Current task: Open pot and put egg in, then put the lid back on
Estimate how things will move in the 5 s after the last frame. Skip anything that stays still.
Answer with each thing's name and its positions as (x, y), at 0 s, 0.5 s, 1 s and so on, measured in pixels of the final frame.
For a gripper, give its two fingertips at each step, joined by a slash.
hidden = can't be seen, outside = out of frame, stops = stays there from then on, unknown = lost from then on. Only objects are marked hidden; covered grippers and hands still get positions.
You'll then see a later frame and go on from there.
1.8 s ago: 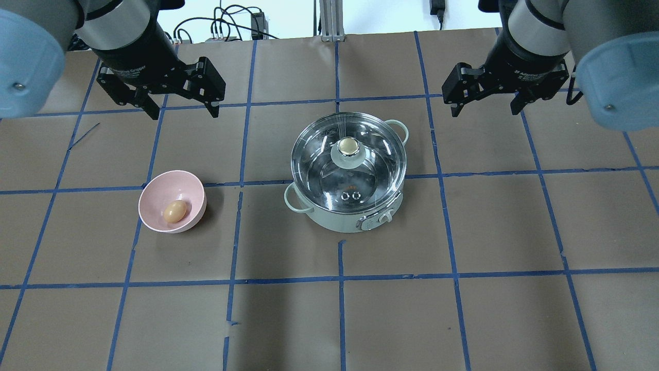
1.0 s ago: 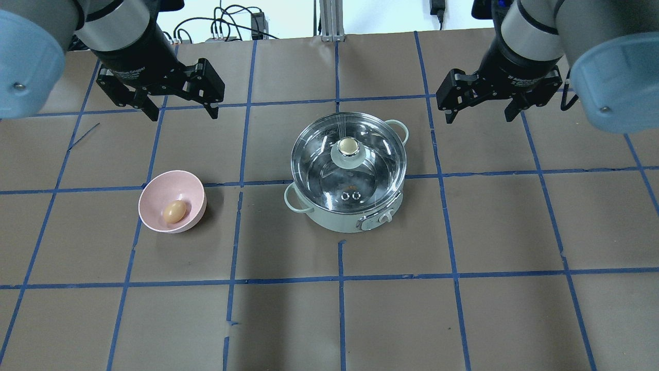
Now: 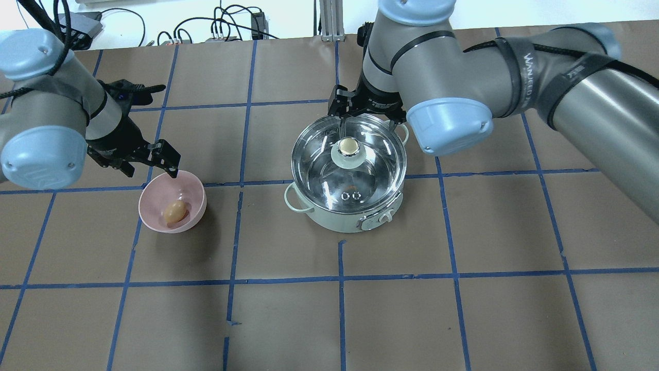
glass pot lid: (349, 163) (349, 163) (358, 160) (368, 156) (394, 153) (449, 151) (483, 151) (485, 151) (495, 150) (510, 148) (513, 148)
brown egg: (176, 211) (176, 211) (176, 211) (176, 211) (176, 212) (176, 213) (176, 213) (174, 201) (183, 174) (252, 145) (328, 152)
robot's left gripper: (134, 174)/(174, 174) (145, 193)/(182, 193) (154, 200)/(189, 200) (157, 203)/(192, 203) (161, 207)/(194, 207) (168, 211)/(190, 211) (171, 213)/(188, 213) (168, 205)/(186, 204) (166, 173)/(186, 173) (238, 141)/(259, 141) (334, 143)/(354, 143)
robot's right gripper: (342, 125)/(387, 130) (324, 139)/(367, 145) (331, 145)/(358, 149) (343, 139)/(367, 141) (406, 124)/(433, 124) (457, 126)/(485, 125) (469, 129)/(497, 128) (471, 130)/(499, 128) (477, 129)/(505, 127) (499, 127)/(527, 126) (500, 128)/(528, 127)

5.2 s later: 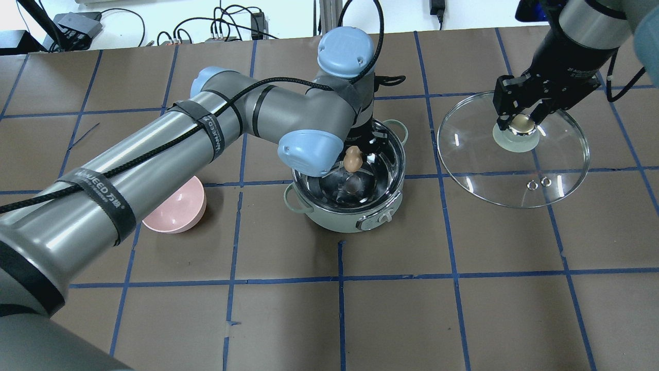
glass pot lid: (513, 148) (513, 148) (507, 148) (488, 148) (464, 149) (376, 156) (342, 162) (341, 166) (343, 166) (346, 167) (348, 167)
brown egg: (352, 159) (351, 169) (349, 175) (346, 174) (343, 173) (348, 176) stops
robot's left gripper: (342, 154)/(362, 155) (341, 171)/(360, 173) (330, 155)/(367, 159) (263, 135)/(313, 137) (188, 124)/(241, 126) (155, 113)/(206, 119) (148, 114)/(201, 114) stops
robot's right gripper: (500, 128)/(528, 127) (500, 128)/(528, 127) (500, 128)/(528, 127) (487, 127)/(515, 127) (414, 128)/(440, 128) (360, 134)/(386, 137) (328, 141)/(352, 144) (327, 146)/(351, 149) (330, 147)/(354, 148) (332, 151)/(356, 151) (335, 150)/(358, 151)

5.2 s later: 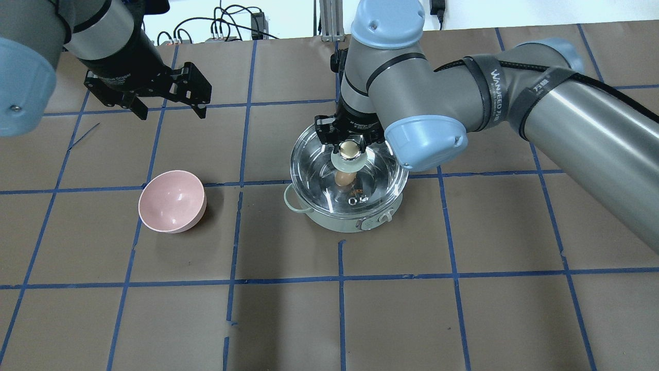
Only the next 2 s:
robot's right gripper: (335, 151)/(359, 151) (334, 149)/(358, 149) (333, 146)/(356, 146) (330, 147)/(363, 148) (336, 134)/(380, 134)

